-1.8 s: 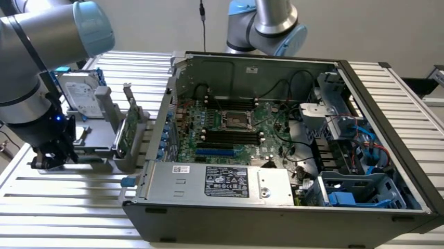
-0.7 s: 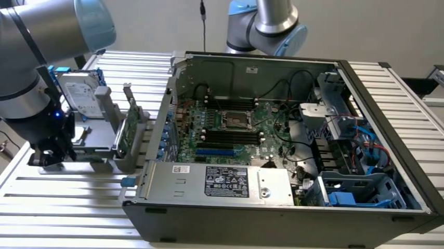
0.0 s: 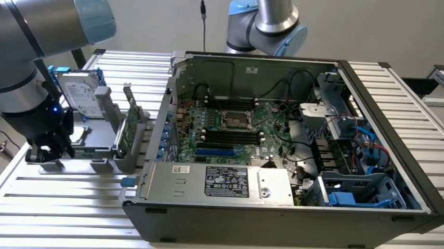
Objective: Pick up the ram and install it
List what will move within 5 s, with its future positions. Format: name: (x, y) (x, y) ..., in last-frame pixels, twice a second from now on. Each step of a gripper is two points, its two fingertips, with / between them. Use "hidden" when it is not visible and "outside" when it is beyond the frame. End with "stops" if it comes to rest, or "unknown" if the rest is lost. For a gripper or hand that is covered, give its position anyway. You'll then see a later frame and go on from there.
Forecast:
green RAM stick: (68, 155) (65, 151) (63, 146) (66, 138) (72, 131) (78, 122) (86, 114) (95, 106) (103, 98) (117, 97) (131, 96)
gripper: (69, 155)/(68, 157) (66, 151)/(65, 152) (63, 145)/(62, 146) (64, 138)/(63, 140) (70, 131)/(69, 132) (77, 123)/(76, 124) (84, 114)/(84, 116) (93, 105)/(92, 107) (103, 97)/(103, 99) (117, 96)/(117, 98) (132, 95)/(131, 97)

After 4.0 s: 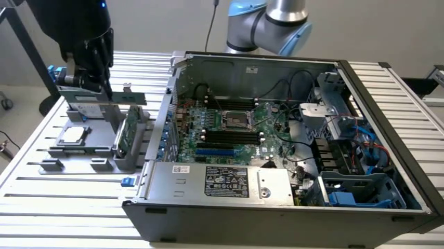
green RAM stick: (103, 98) (117, 97) (131, 96) (145, 96) (159, 97) (173, 98) (187, 99) (201, 101) (214, 103) (219, 100) (223, 94)
gripper: (103, 97)/(103, 99) (117, 96)/(117, 98) (132, 95)/(131, 97) (145, 95)/(145, 97) (159, 96)/(159, 97) (173, 97)/(172, 98) (186, 98)/(186, 100) (200, 101)/(200, 103) (213, 103)/(213, 105) (219, 100)/(219, 101) (223, 94)/(223, 95)

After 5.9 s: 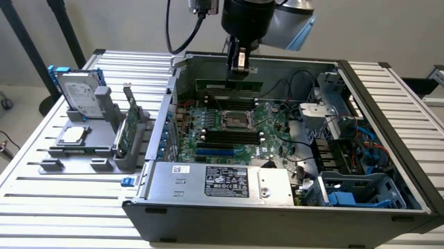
green RAM stick: (229, 86) (231, 85) (233, 85) (234, 88) (235, 90) (235, 93) (235, 97) (235, 100) (235, 104) (235, 107) (235, 111)
gripper: (228, 85)/(228, 87) (230, 83)/(230, 85) (232, 85)/(232, 86) (233, 88)/(233, 89) (234, 90)/(234, 92) (235, 93)/(235, 94) (236, 96)/(236, 97) (236, 99)/(236, 100) (235, 103)/(235, 104) (235, 107)/(235, 108) (234, 110)/(234, 111)

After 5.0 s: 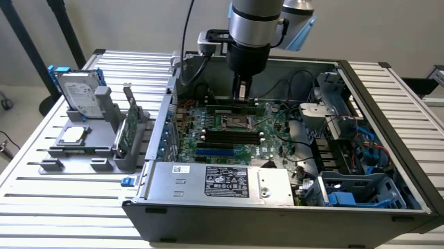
green RAM stick: (235, 111) (235, 113) (235, 115) (235, 117) (235, 119) (235, 121) (234, 123) (234, 125) stops
gripper: (234, 110)/(234, 111) (234, 113)/(234, 114) (235, 115)/(235, 116) (235, 117)/(235, 118) (234, 118)/(234, 120) (234, 120)/(234, 121) (234, 123)/(234, 124) (234, 125)/(234, 126) stops

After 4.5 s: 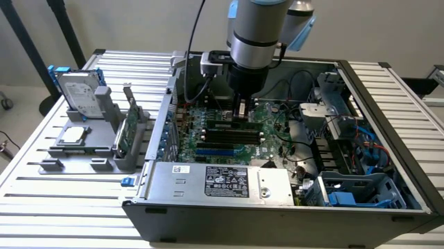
gripper: (234, 125)/(234, 126) (234, 126)/(234, 127) (233, 128)/(233, 129) (233, 129)/(233, 130) (233, 130)/(233, 131) stops

